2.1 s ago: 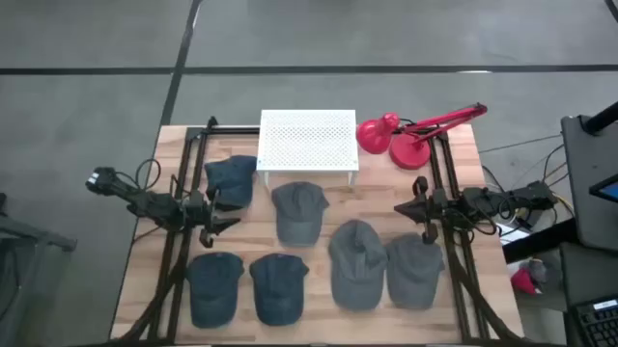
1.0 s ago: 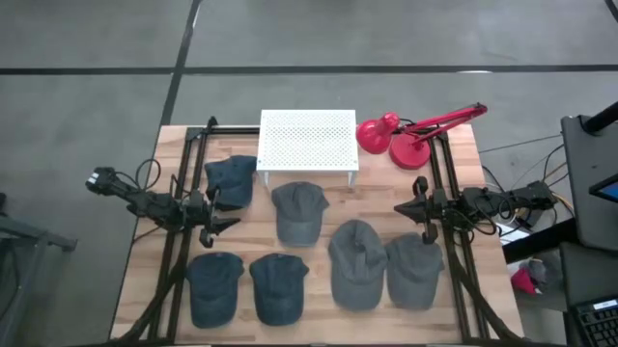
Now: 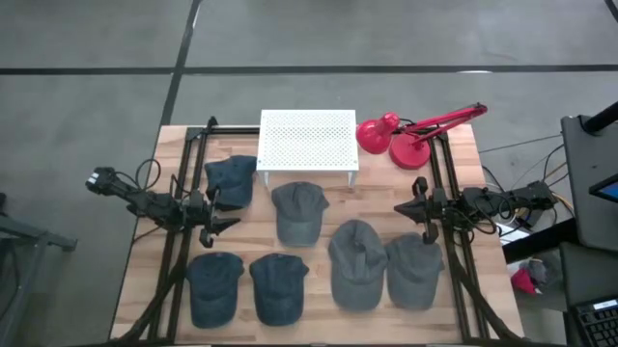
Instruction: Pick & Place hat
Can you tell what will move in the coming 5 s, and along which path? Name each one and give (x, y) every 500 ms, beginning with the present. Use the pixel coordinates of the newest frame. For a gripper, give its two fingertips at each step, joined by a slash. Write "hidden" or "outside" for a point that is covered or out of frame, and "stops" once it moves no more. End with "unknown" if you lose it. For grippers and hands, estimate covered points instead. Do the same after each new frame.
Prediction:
robot's right gripper: (395, 209)/(395, 209) (395, 205)/(395, 205) (399, 198)/(399, 198) (400, 220)/(400, 220) (420, 239)/(420, 239) (427, 252)/(428, 251) (426, 256)/(434, 253) (430, 260)/(443, 256) (436, 263)/(450, 259) (443, 270)/(459, 267) (423, 266)/(439, 264)

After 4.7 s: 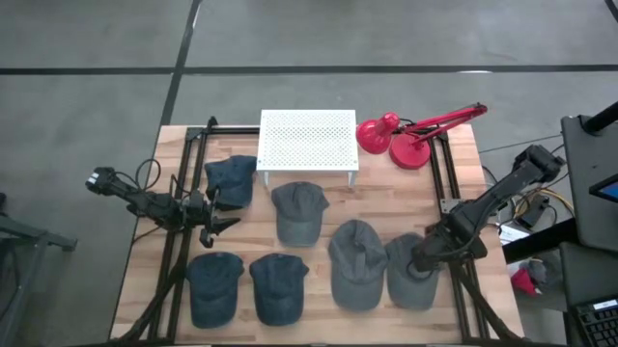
gray baseball cap: (413, 271) (413, 271) (413, 271) (413, 271) (414, 271) (416, 269) (411, 259) (402, 245) (389, 217) (374, 179) (351, 148)
robot's right gripper: (439, 273)/(455, 269) (422, 265)/(439, 264) (413, 259)/(431, 259) (410, 263)/(426, 263) (416, 265)/(421, 265) (428, 257)/(428, 257) (432, 255)/(432, 255) (421, 243)/(421, 243) (403, 205)/(403, 205) (391, 168)/(391, 168) (363, 130)/(363, 130)

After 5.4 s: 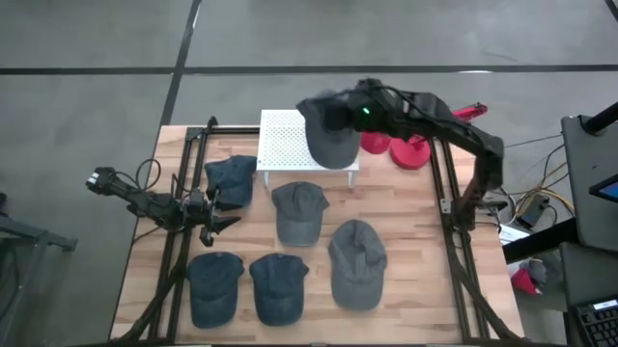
gray baseball cap: (329, 129) (331, 130) (332, 136) (338, 140) (337, 141) stops
robot's right gripper: (341, 113)/(341, 113) (343, 114)/(343, 114) (338, 122)/(338, 122) (346, 127)/(346, 127) (344, 128)/(344, 128) (342, 128)/(347, 128) (342, 128)/(350, 128) (349, 134)/(357, 133) (346, 177)/(351, 174) (357, 226)/(357, 226) (374, 253)/(374, 253)

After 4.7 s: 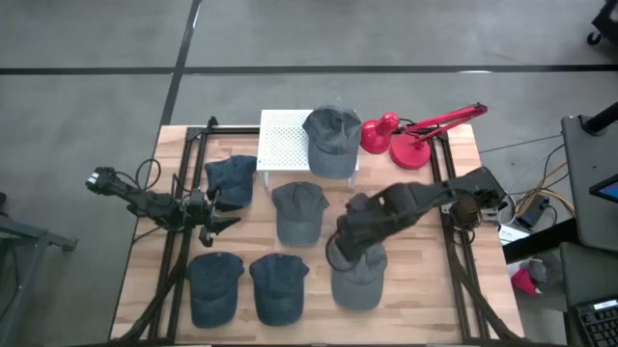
gray baseball cap: (357, 265) (357, 265) (357, 265) (357, 265) (357, 265) (357, 265) (356, 266) (353, 267) (351, 266) (346, 236) (354, 169)
robot's right gripper: (363, 238)/(363, 238) (380, 256)/(381, 256) (379, 260)/(386, 254) (366, 266)/(379, 256) (355, 265)/(372, 256) (352, 262)/(370, 256) (355, 263)/(370, 259) (359, 261)/(360, 261) (356, 259)/(356, 259) (361, 233)/(361, 233) (373, 164)/(373, 164)

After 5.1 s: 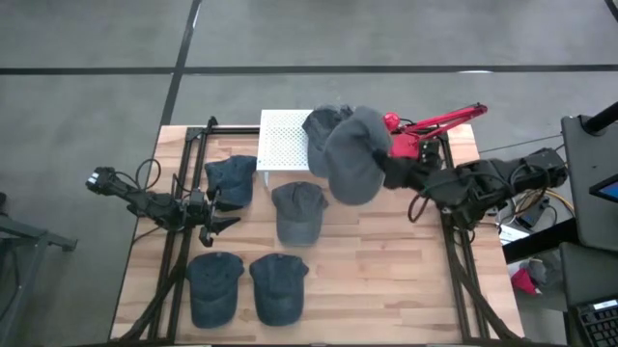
gray baseball cap: (356, 155) (356, 118) (343, 118) (332, 118) (328, 121) (332, 127) (334, 132) (334, 136) stops
robot's right gripper: (375, 155)/(376, 155) (374, 118)/(374, 118) (367, 107)/(367, 107) (337, 109)/(338, 109) (343, 113)/(343, 113) (349, 119)/(349, 119) (347, 122)/(347, 122) (347, 125)/(349, 127) (345, 122)/(351, 127) (358, 114)/(363, 118) (369, 130)/(373, 129)

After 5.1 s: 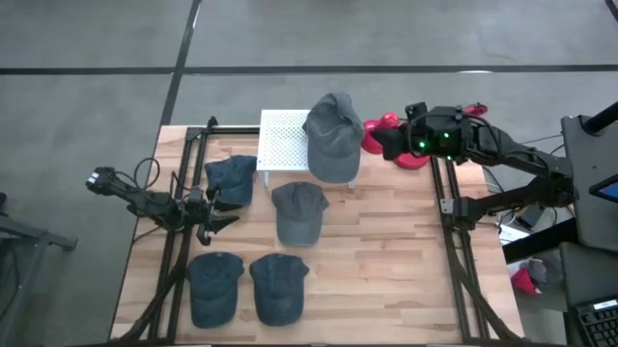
robot's left gripper: (241, 207)/(240, 218) (239, 203)/(235, 211) (247, 200)/(246, 209) (272, 207)/(277, 217) (294, 215)/(301, 223) (307, 213)/(317, 219) (309, 204)/(320, 208) (309, 204)/(321, 208) (303, 202)/(320, 207) (298, 207)/(316, 208) (295, 206)/(313, 206)
robot's right gripper: (370, 133)/(374, 132) (378, 147)/(379, 146) (388, 154)/(389, 153) (403, 165)/(403, 164) (395, 177)/(395, 176) (401, 185)/(400, 184) stops

